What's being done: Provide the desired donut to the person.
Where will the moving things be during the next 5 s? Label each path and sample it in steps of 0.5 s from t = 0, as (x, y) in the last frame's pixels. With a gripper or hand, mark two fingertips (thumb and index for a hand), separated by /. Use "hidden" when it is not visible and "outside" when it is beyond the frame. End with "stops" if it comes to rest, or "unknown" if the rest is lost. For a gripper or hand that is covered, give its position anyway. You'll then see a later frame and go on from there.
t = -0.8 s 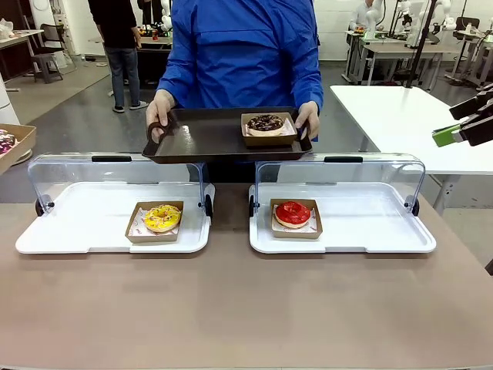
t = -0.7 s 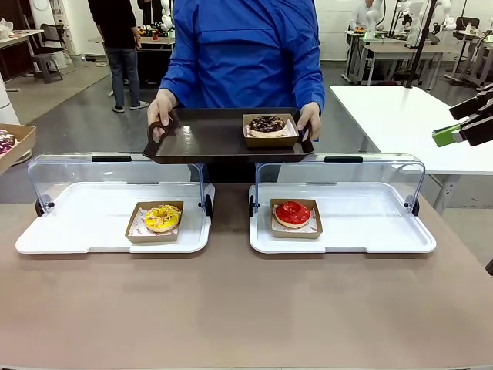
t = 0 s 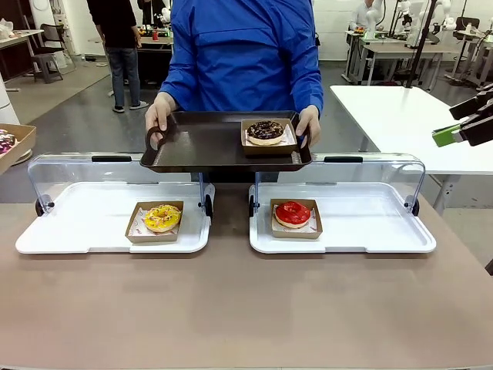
black serving tray: (228, 142) (226, 143) (226, 143) (226, 143) (226, 143) (226, 143) (226, 143) (226, 143) (226, 142) (228, 131) (275, 116)
boxed chocolate donut with golden crumbs: (268, 136) (267, 137) (267, 138) (266, 138) (266, 138) (266, 138) (266, 138) (266, 138) (266, 137) (266, 127) (302, 107)
boxed donut with pink and white sprinkles: (2, 147) (2, 147) (15, 125) (116, 93) (174, 114) (186, 131) (190, 138) (189, 141) (189, 139) (193, 128) (250, 117)
hand on the left: (163, 129)/(155, 146) (155, 126)/(154, 146) (153, 128)/(154, 147) (151, 128)/(153, 147) (151, 128)/(153, 147) (151, 128)/(153, 147) (151, 128)/(153, 147) (151, 128)/(153, 147) (152, 127)/(154, 145) (158, 117)/(158, 136) (216, 111)/(219, 128)
hand on the right: (298, 134)/(303, 146) (300, 136)/(302, 147) (300, 137)/(301, 147) (300, 138)/(301, 147) (300, 138)/(301, 147) (300, 138)/(301, 147) (300, 138)/(301, 147) (300, 137)/(301, 147) (298, 135)/(301, 146) (295, 121)/(301, 136) (320, 99)/(330, 105)
robot's left gripper: outside outside outside (85, 95)/(85, 95) (156, 125)/(156, 125) (165, 139)/(165, 139) (168, 147)/(168, 147) (161, 149)/(170, 130) stops

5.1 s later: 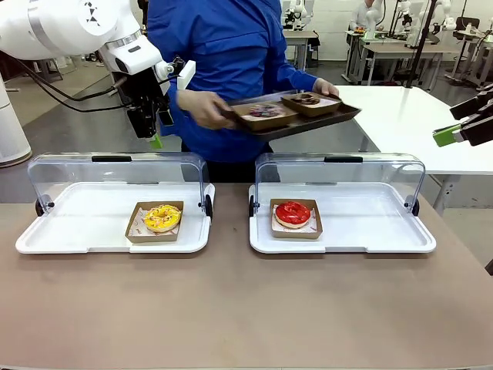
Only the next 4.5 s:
black serving tray: (287, 113) (357, 110) (384, 127) (409, 137) (415, 140) stops
boxed chocolate donut with golden crumbs: (310, 103) (354, 99) (371, 119) (394, 127) (400, 129) stops
boxed donut with pink and white sprinkles: (263, 116) (360, 115) (395, 133) (422, 144) (429, 146) stops
hand on the left: (230, 110)/(233, 126) (350, 129)/(345, 134) (395, 145)/(387, 151) (425, 155)/(418, 161) (414, 155)/(406, 161) (392, 152)/(383, 157) (378, 152)/(369, 157) (366, 152)/(357, 157) (354, 153)/(346, 158) (359, 152)/(351, 158)
hand on the right: (326, 94)/(337, 98) (332, 91)/(355, 89) (350, 111)/(367, 104) (377, 116)/(388, 111) (381, 118)/(391, 112) (379, 119)/(389, 111) (377, 119)/(387, 111) (376, 119)/(385, 110) (374, 119)/(383, 109) (367, 120)/(376, 111)
robot's left gripper: (159, 148)/(170, 127) (159, 148)/(170, 127) (128, 136)/(136, 116) (41, 154)/(41, 135) (4, 168)/outside outside stops

